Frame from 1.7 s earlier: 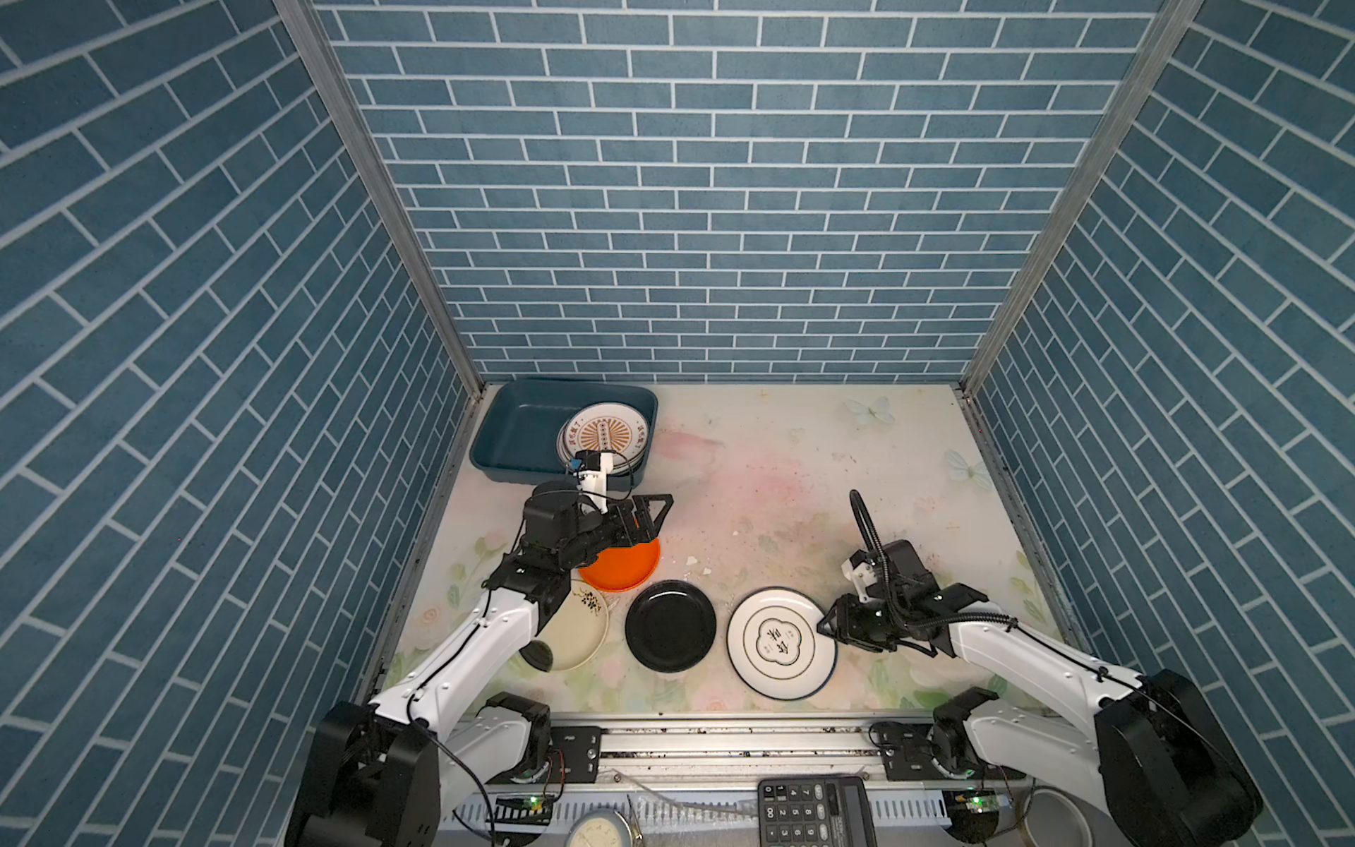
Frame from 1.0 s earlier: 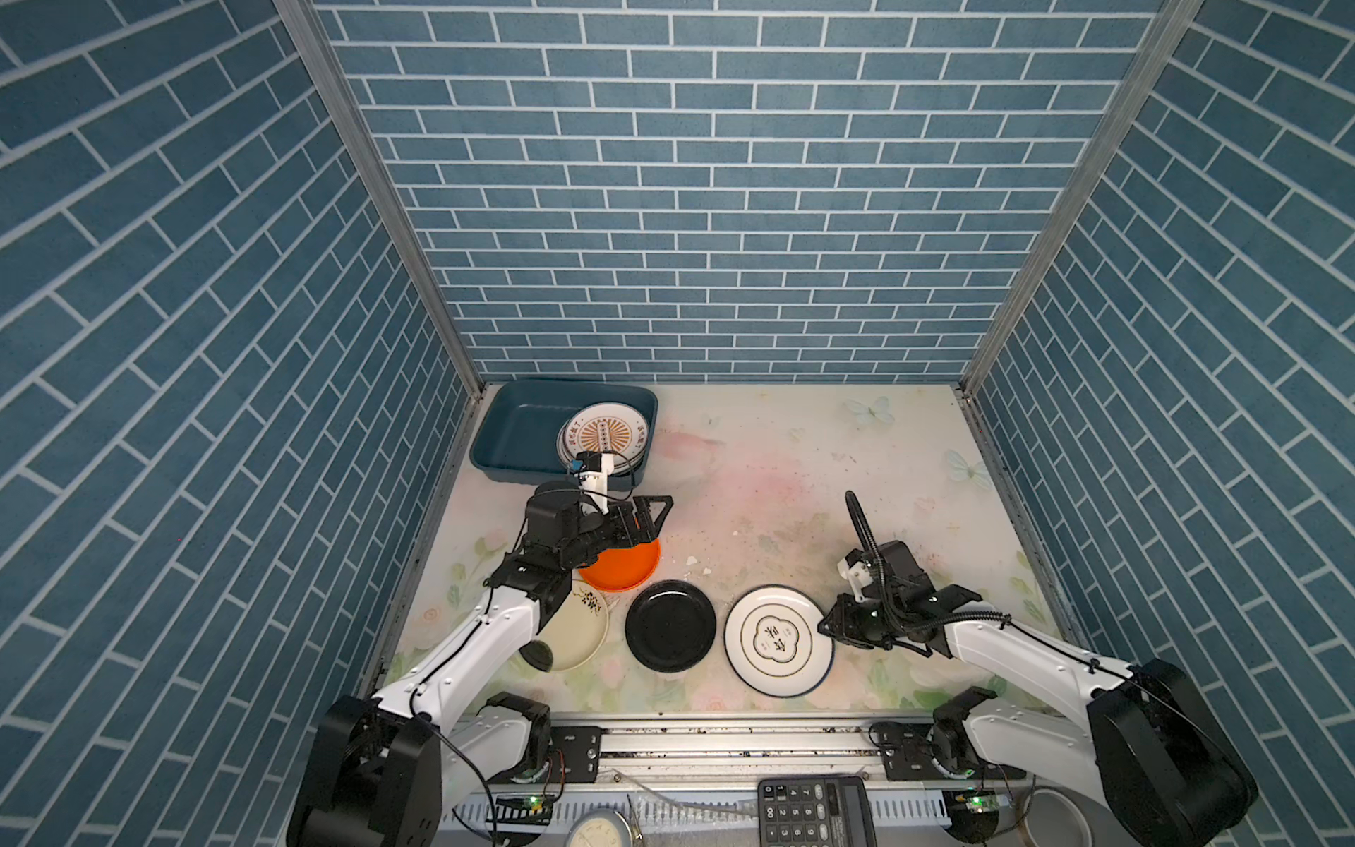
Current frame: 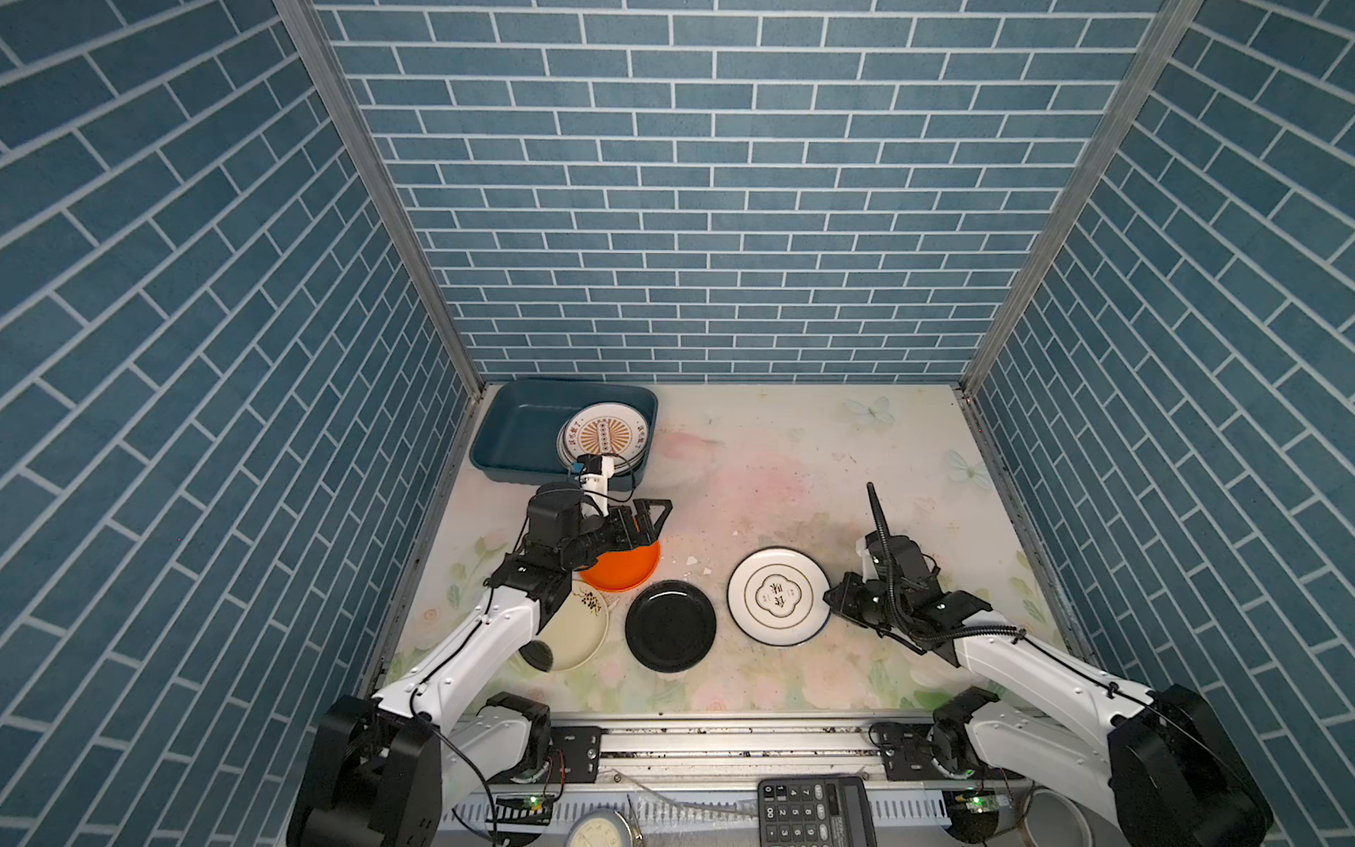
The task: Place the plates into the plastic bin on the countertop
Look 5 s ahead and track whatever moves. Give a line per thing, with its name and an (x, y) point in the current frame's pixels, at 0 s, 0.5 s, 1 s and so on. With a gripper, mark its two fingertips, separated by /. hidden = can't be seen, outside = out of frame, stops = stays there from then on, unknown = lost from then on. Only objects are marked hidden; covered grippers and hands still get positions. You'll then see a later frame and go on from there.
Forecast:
white plate with dark rim: (779, 597) (785, 582) (791, 572) (800, 548) (795, 505) (775, 482) (758, 470) (747, 470) (742, 474) (731, 482) (709, 469)
robot's left gripper: (632, 509)/(670, 505) (632, 509)/(670, 505) (629, 508)/(668, 504) (630, 510)/(669, 505) (635, 503)/(671, 498) (661, 500)/(692, 492) (681, 484)/(702, 478) (691, 475)/(705, 470) (700, 466)/(701, 466) (693, 472)/(694, 471) (673, 460)/(675, 459)
robot's right gripper: (826, 597)/(829, 599) (830, 581)/(832, 582) (836, 573)/(838, 574) (848, 554)/(850, 556) (839, 502)/(841, 503) (820, 485)/(821, 487) (802, 474)/(804, 476) (795, 474)/(796, 475) (786, 478)/(787, 479) (776, 467)/(794, 487) (793, 488)/(819, 503)

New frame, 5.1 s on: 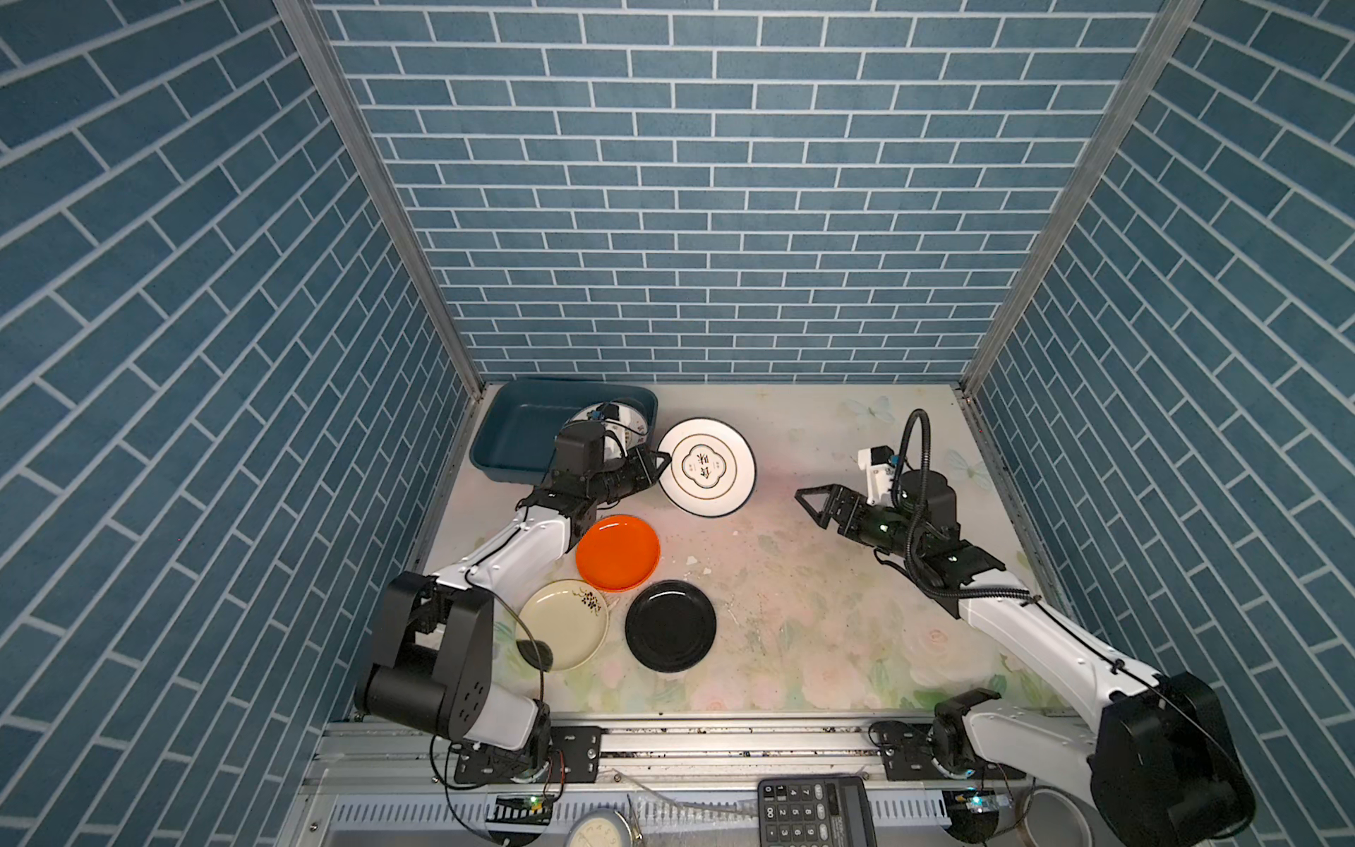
white plate with dark rim: (705, 466) (661, 445) (618, 440) (601, 432) stops
robot's left gripper: (667, 458)/(669, 457) (623, 441)/(625, 440) (583, 442)/(586, 440) (569, 432)/(570, 430) (566, 437)/(577, 428) (541, 445)/(584, 422) (542, 476)/(591, 456) (601, 537)/(639, 521) stops
robot's right gripper: (798, 494)/(826, 507) (810, 519)/(844, 527) (811, 519)/(845, 526) (804, 527)/(838, 534) (803, 528)/(836, 535) (801, 523)/(835, 530) (794, 521)/(826, 532) (753, 548)/(783, 553) (721, 585)/(738, 583) (709, 601)/(718, 599) (704, 612)/(708, 612)

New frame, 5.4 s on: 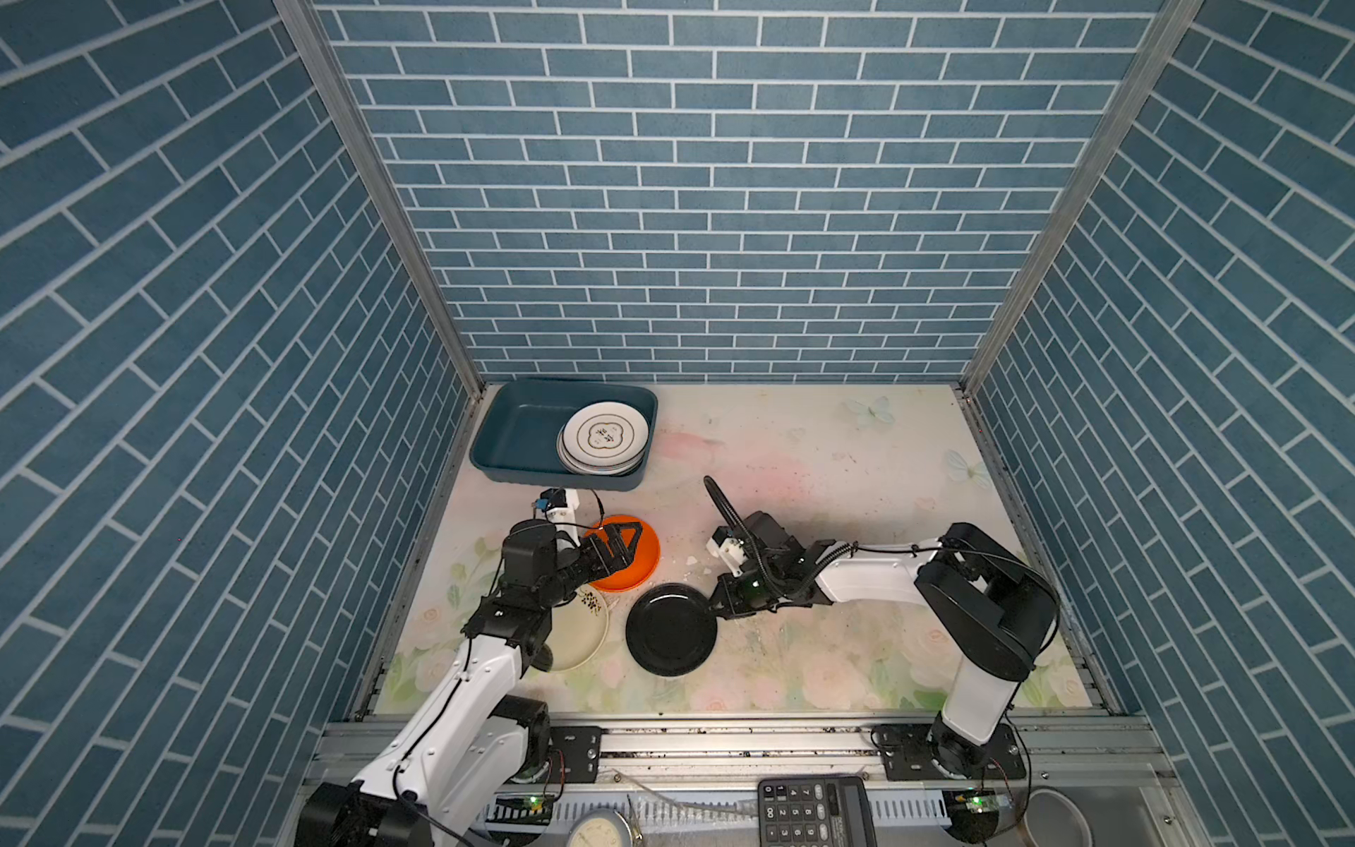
black plate: (671, 629) (680, 616) (726, 551) (735, 500) (739, 485) (742, 480) (746, 474) stops
robot's left gripper: (603, 540)/(641, 527) (603, 540)/(641, 527) (605, 541)/(642, 526) (617, 521)/(653, 507) (644, 495)/(680, 486) (668, 492)/(696, 486) (686, 494)/(705, 488) (684, 482)/(703, 478) (698, 487)/(714, 483) (713, 481)/(719, 480) (715, 476)/(717, 475)
robot's right gripper: (706, 612)/(708, 612) (716, 600)/(717, 600) (762, 549)/(764, 550) (772, 502)/(774, 503) (779, 488)/(781, 489) (788, 484)/(789, 485) (785, 479)/(787, 479) (792, 476)/(793, 477) (789, 474)/(790, 475) (783, 476)/(785, 477) (770, 468)/(798, 479)

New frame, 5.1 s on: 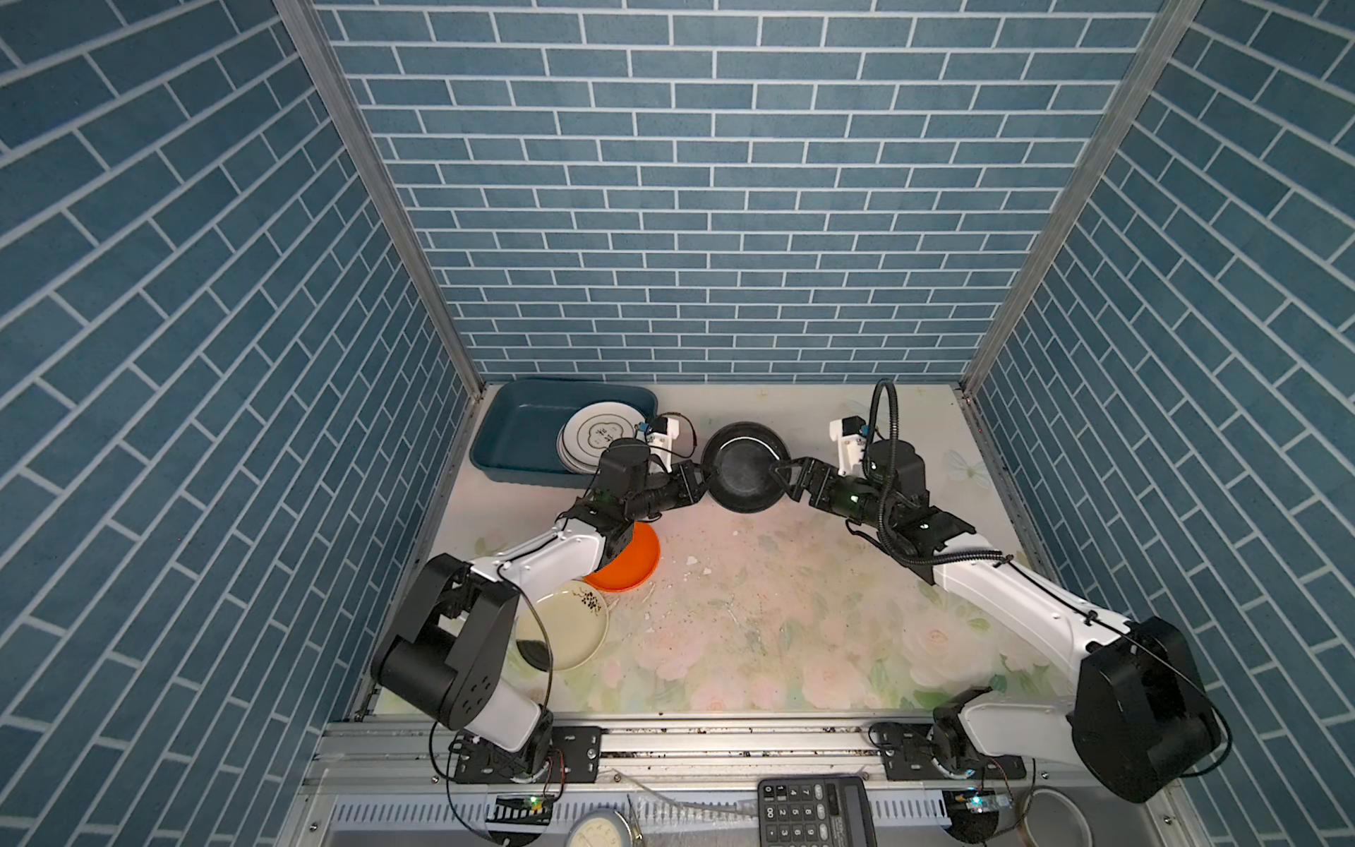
black plate: (745, 466) (676, 454) (607, 443) stops
robot's left gripper: (714, 471)/(716, 470) (629, 434)/(632, 433) (568, 451)/(571, 449) (569, 449)/(584, 437) (556, 444)/(602, 426) (540, 491)/(593, 474) (505, 567)/(557, 535) (492, 629)/(541, 588) (516, 634)/(562, 595) (527, 631)/(573, 593) (545, 611)/(586, 574)
robot's right gripper: (772, 467)/(801, 478) (785, 480)/(818, 488) (794, 491)/(830, 498) (799, 492)/(837, 499) stops

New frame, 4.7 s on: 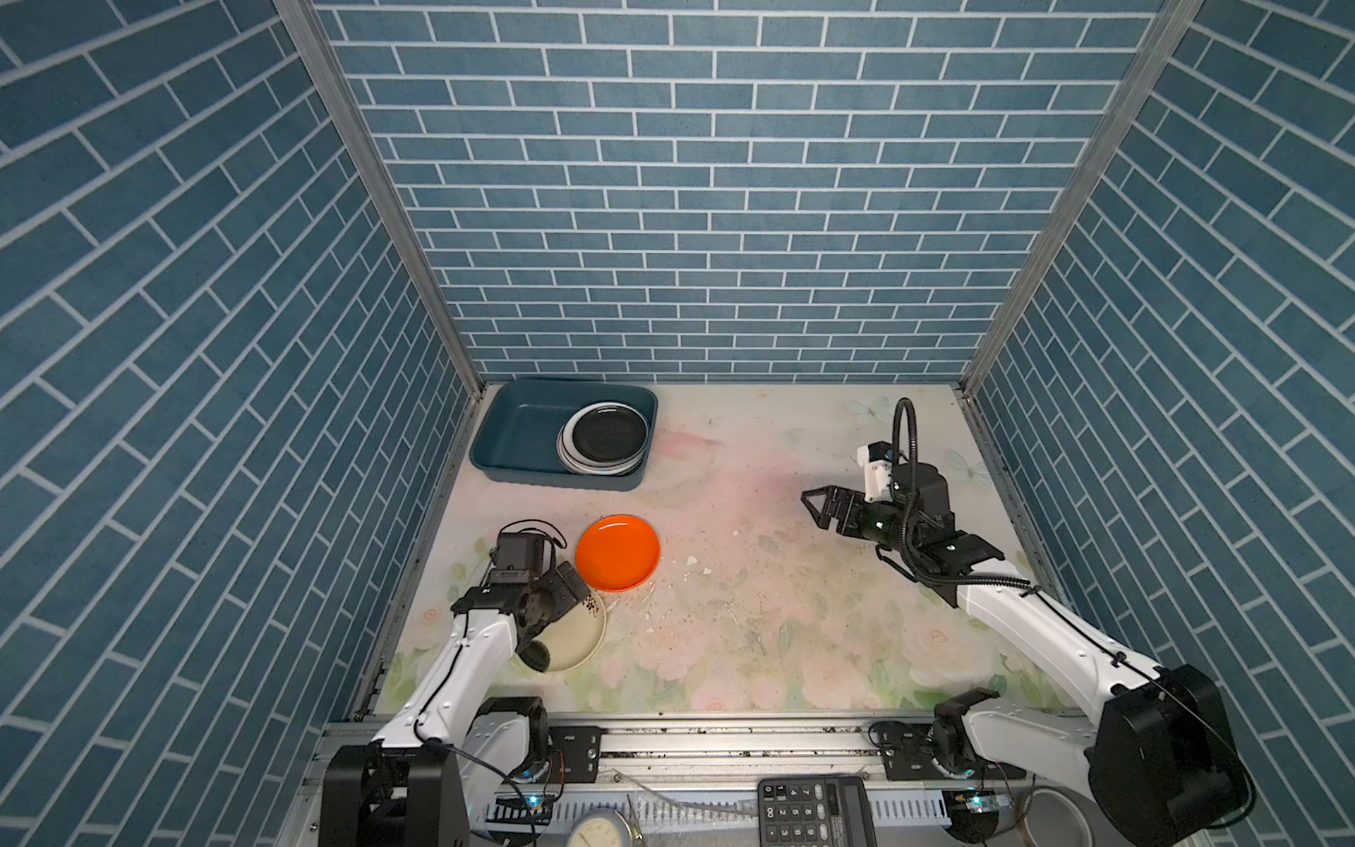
cream plate with dark patch: (559, 627) (563, 609) (567, 593) (573, 581) (576, 574) (576, 574) (576, 574) (576, 574) (576, 573) (576, 570) (571, 562)
orange plate: (618, 553) (619, 550) (626, 546) (642, 540) stops
robot's left gripper: (535, 625)/(579, 587) (557, 603)/(597, 568) (601, 578)/(641, 551) (607, 580)/(648, 553) (561, 598)/(608, 566) (536, 621)/(566, 584) (552, 615)/(567, 592) (547, 611)/(554, 600) (545, 606)/(548, 601) (543, 600)/(546, 596) (541, 595)/(543, 592)

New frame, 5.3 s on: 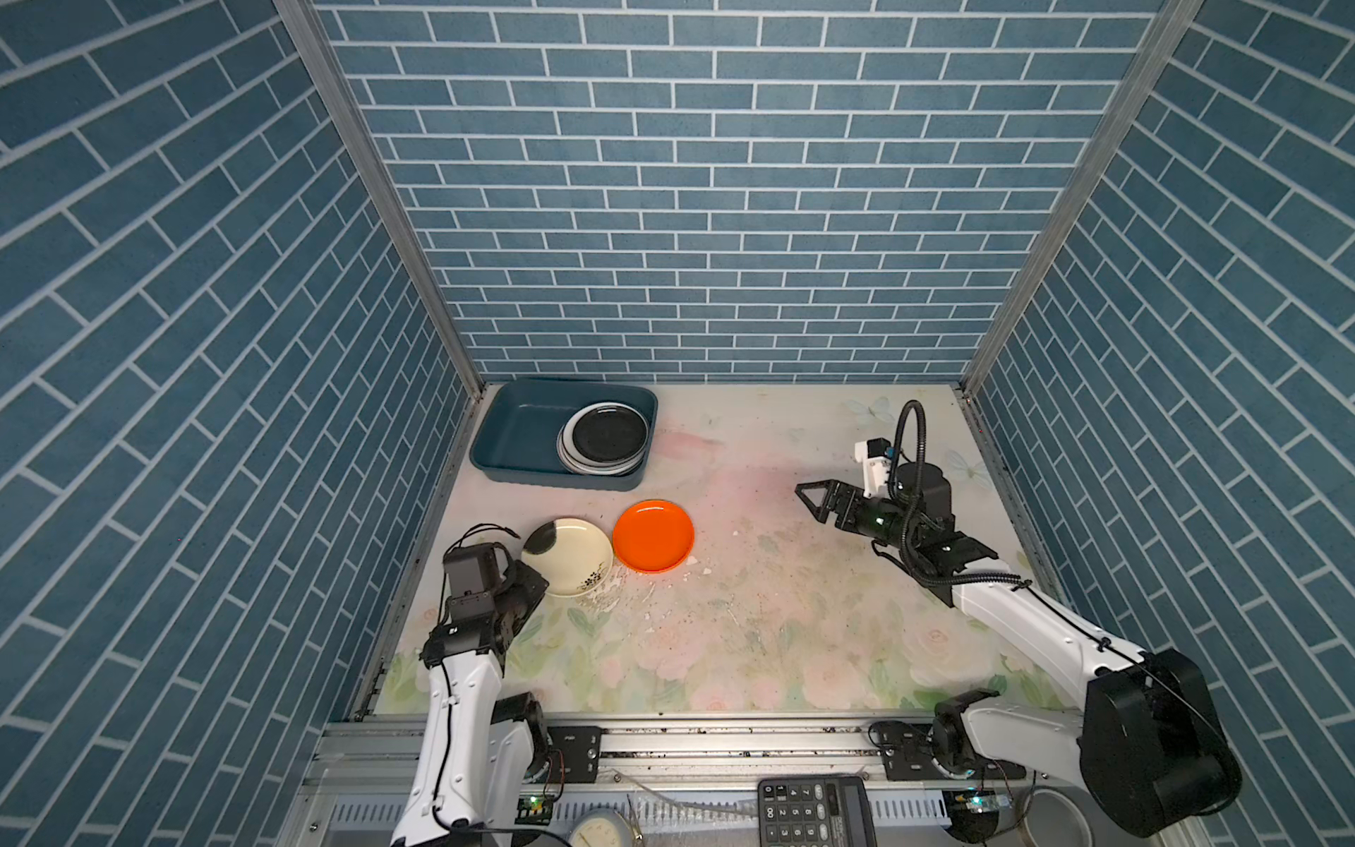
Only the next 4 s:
cream plate with dark patch: (567, 557) (566, 522) (575, 466) (577, 432) (595, 432) (605, 432) stops
robot's left gripper: (535, 582)/(537, 580) (528, 552)/(530, 550) (539, 478)/(541, 476) (547, 434)/(549, 432) (569, 427)/(571, 426) (551, 428)/(595, 409) (539, 452)/(589, 430) (547, 489)/(595, 466) (557, 498)/(603, 476)
robot's right gripper: (799, 488)/(827, 497) (799, 488)/(828, 497) (800, 481)/(830, 491) (795, 480)/(825, 492) (796, 480)/(826, 492) (796, 483)/(827, 495) (795, 480)/(823, 494) (751, 506)/(777, 518) (701, 522)/(720, 530)

